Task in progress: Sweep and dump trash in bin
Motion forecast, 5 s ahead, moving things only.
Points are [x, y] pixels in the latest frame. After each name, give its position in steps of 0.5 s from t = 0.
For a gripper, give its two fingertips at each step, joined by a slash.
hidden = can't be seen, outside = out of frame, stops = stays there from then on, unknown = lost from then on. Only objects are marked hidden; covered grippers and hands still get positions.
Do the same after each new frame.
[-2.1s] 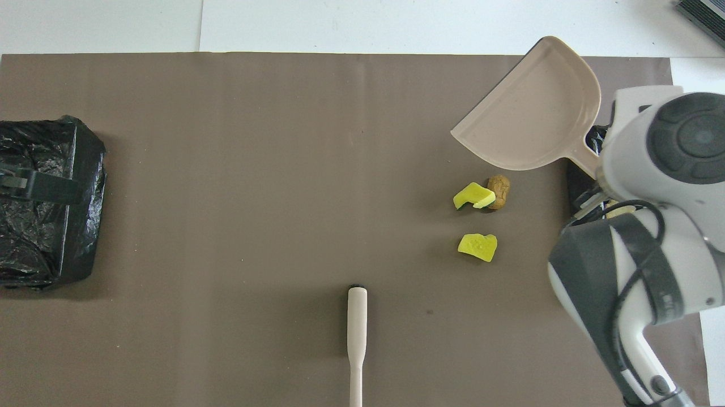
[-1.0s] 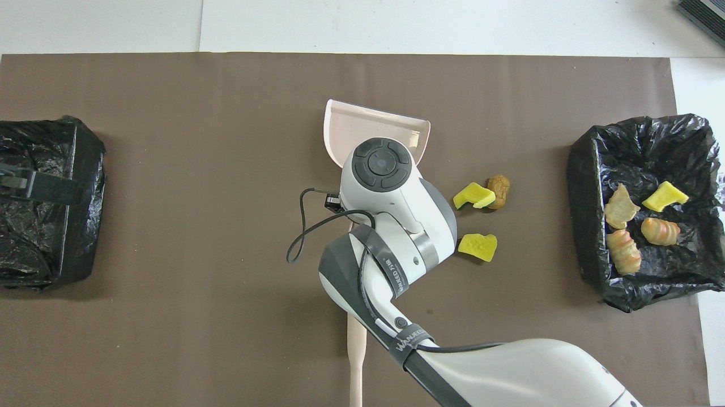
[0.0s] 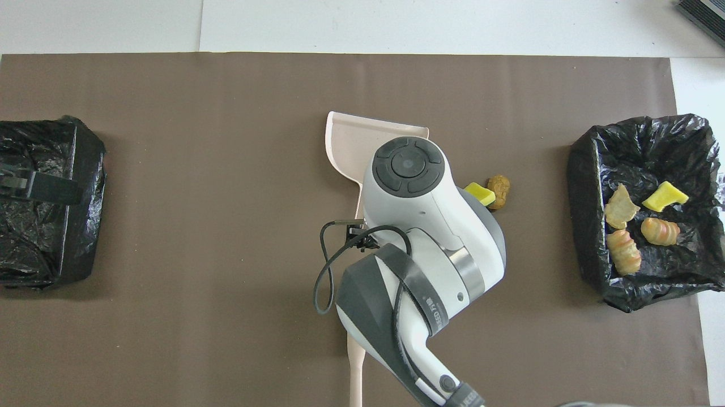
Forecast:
beige dustpan: [375, 161] [375, 161] [375, 161] [375, 161] [375, 161] [375, 161] [374, 156] [370, 161] [364, 183] [365, 209] [368, 229]
beige hand brush: [357, 348] [357, 348] [357, 348] [357, 348] [357, 348] [365, 344] [394, 330] [449, 305] [504, 271] [536, 238] [529, 224]
robot's left gripper: [72, 195]/outside [74, 195]/[0, 185] [191, 191]/[129, 173] [313, 194]/[263, 181] [375, 201]/[331, 194] [385, 213]/[345, 207] [369, 209]/[356, 207] [342, 208]/[329, 201] [312, 214]/[305, 201] [305, 232]/[301, 218] [309, 251]/[305, 236]
robot's right gripper: [414, 247]/[366, 246] [388, 342]/[340, 339] [394, 389]/[348, 385] [384, 393]/[339, 390] [370, 395]/[344, 394] [363, 390]/[351, 390] [395, 367]/[383, 367] [453, 344]/[440, 344] [512, 311]/[499, 311] [561, 269]/[547, 271] [552, 252]/[539, 254]

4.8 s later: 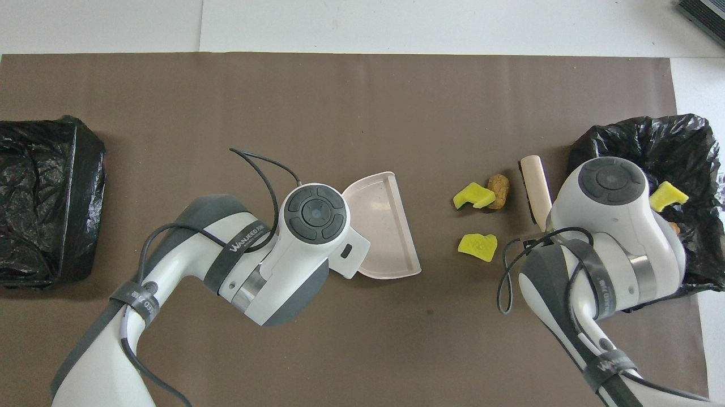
beige dustpan: [368, 228] [367, 229] [367, 230] [366, 230] [365, 231] [357, 246] [354, 262] [354, 264] [353, 265] [353, 257] [342, 231]
beige hand brush: [545, 219] [501, 232] [447, 251] [405, 260] [473, 276] [479, 317] [449, 317] [404, 315] [392, 314] [412, 313] [439, 303]
arched yellow scrap: [473, 197] [448, 213] [407, 235] [376, 248] [375, 251] [366, 265] [360, 279] [349, 272] [346, 271] [349, 267] [339, 244]
chunky yellow scrap: [478, 246] [466, 254] hidden hidden [434, 283] [434, 283] [424, 282] [383, 277] [369, 275] [379, 269] [376, 243]
brown nugget: [497, 191] [467, 202] [422, 219] [373, 219] [373, 222] [368, 235] [364, 249] [355, 246] [351, 244] [353, 236] [342, 210]
robot's left gripper: [310, 249]/[306, 235] [308, 250]/[304, 236] [307, 250]/[304, 236] [307, 249]/[304, 235] [306, 251]/[303, 237] [295, 253]/[295, 239] [291, 271]/[291, 256] [291, 271]/[291, 257] [291, 271]/[290, 256] [291, 267]/[291, 253] [281, 245]/[279, 230]
robot's right gripper: [560, 253]/[547, 255] [528, 259]/[516, 262] [461, 285]/[450, 287] [416, 304]/[404, 305] [475, 319]/[462, 318] [483, 368]/[470, 365] [452, 362]/[440, 360] [397, 364]/[385, 362] [395, 358]/[383, 358] [431, 355]/[419, 357] [456, 351]/[443, 354]

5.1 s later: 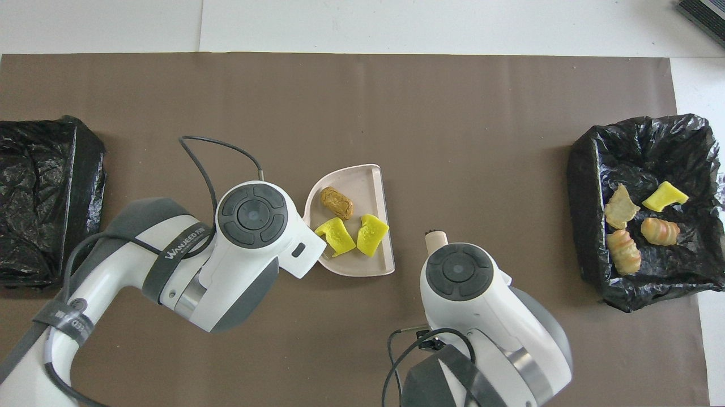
beige dustpan: [338, 223] [249, 178] [140, 134] [22, 155] [2, 206] [2, 232] hidden hidden hidden hidden hidden
beige hand brush: [446, 300] [431, 315] [391, 342] [386, 344] stops
arched yellow scrap: [334, 236] [247, 194] [137, 154] [18, 165] hidden hidden hidden hidden hidden hidden [12, 215]
chunky yellow scrap: [372, 234] [286, 194] [180, 156] [47, 172] [2, 205] [3, 221] [3, 233] [1, 239] stops
brown nugget: [336, 202] [248, 159] [138, 117] [16, 129] hidden hidden [5, 191] [15, 179] stops
robot's left gripper: [275, 239]/[273, 224] [200, 184]/[196, 168] [53, 162]/[48, 145] outside outside outside outside outside outside outside outside
robot's right gripper: [464, 346]/[451, 348] [444, 367]/[430, 366] [397, 390]/[384, 389] [392, 389]/[380, 388] [397, 385]/[372, 383] [409, 337]/[364, 332] [456, 280]/[405, 269] [540, 238]/[482, 224] [643, 221]/[578, 207] outside/[663, 216] outside/[661, 224]

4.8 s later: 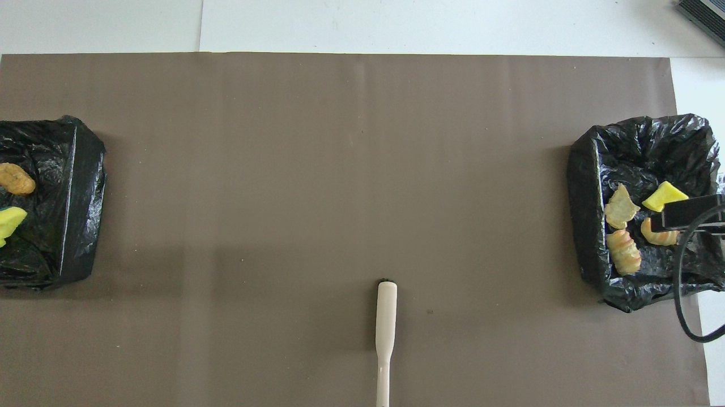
beige dustpan: hidden hidden [77, 170] [180, 155] [297, 139] [334, 140] [359, 153] [370, 160] stops
robot's left gripper: outside outside outside [133, 198]/[120, 187] [271, 199]/[257, 193] [339, 195]/[324, 194] [376, 207]/[362, 209] [390, 210]/[365, 212] [389, 201]/[345, 200] [309, 174]/[259, 169] [188, 160]/[128, 147]
robot's right gripper: [723, 230]/[657, 223] outside/[681, 223] outside/[677, 223] outside/[669, 211] stops

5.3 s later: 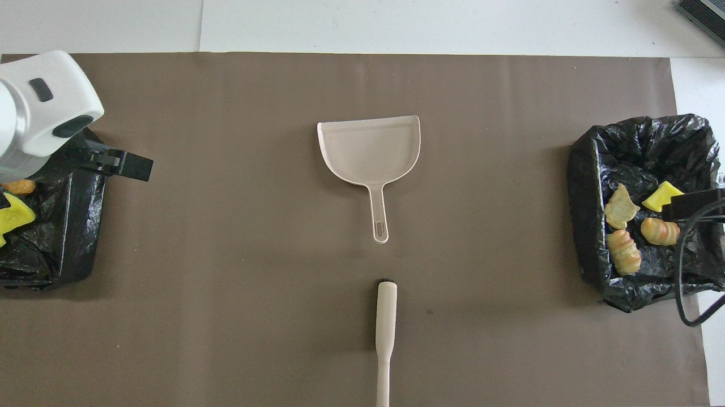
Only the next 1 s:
robot's left gripper: [138, 170]/[72, 156] [77, 195]/[8, 181] [72, 195]/[2, 182]

